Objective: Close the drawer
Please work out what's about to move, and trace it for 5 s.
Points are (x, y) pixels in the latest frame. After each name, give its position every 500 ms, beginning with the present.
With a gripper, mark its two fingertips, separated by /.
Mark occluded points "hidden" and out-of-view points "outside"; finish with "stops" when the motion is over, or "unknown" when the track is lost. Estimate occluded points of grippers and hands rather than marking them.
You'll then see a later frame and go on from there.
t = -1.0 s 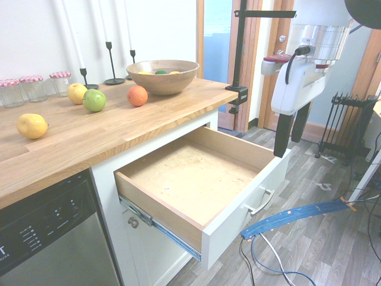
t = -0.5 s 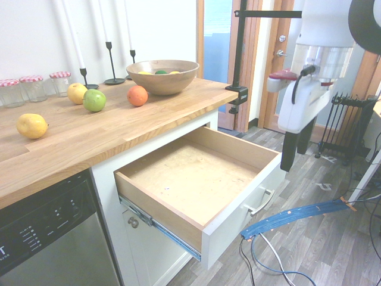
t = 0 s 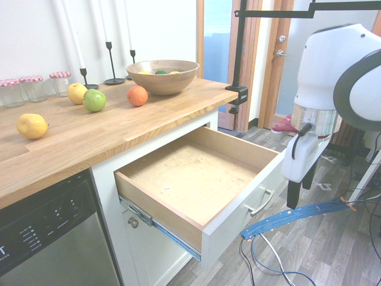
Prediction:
white wooden drawer: (197, 186) (197, 186) (197, 186) (197, 186) (197, 186) (196, 185) (190, 182) (176, 174) (163, 167) (153, 161) (143, 156)
gripper: (305, 187)/(294, 204) (308, 207)/(297, 225) (304, 215)/(293, 232) (289, 215)/(281, 228) (275, 213)/(271, 218) (266, 213)/(266, 213) (256, 207)/(256, 207) (234, 198)/(234, 198) (214, 188)/(214, 188) (195, 179)/(195, 179) (183, 171)/(183, 171)

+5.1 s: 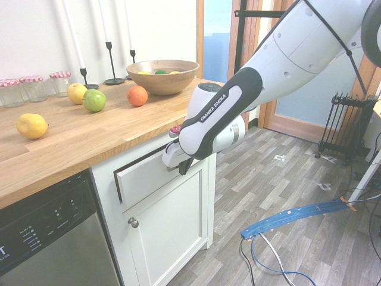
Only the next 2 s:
gripper: (183, 171)/(183, 171) (182, 172)/(182, 172) (179, 169)/(179, 169) (182, 174)/(182, 174) (211, 170)/(211, 170)

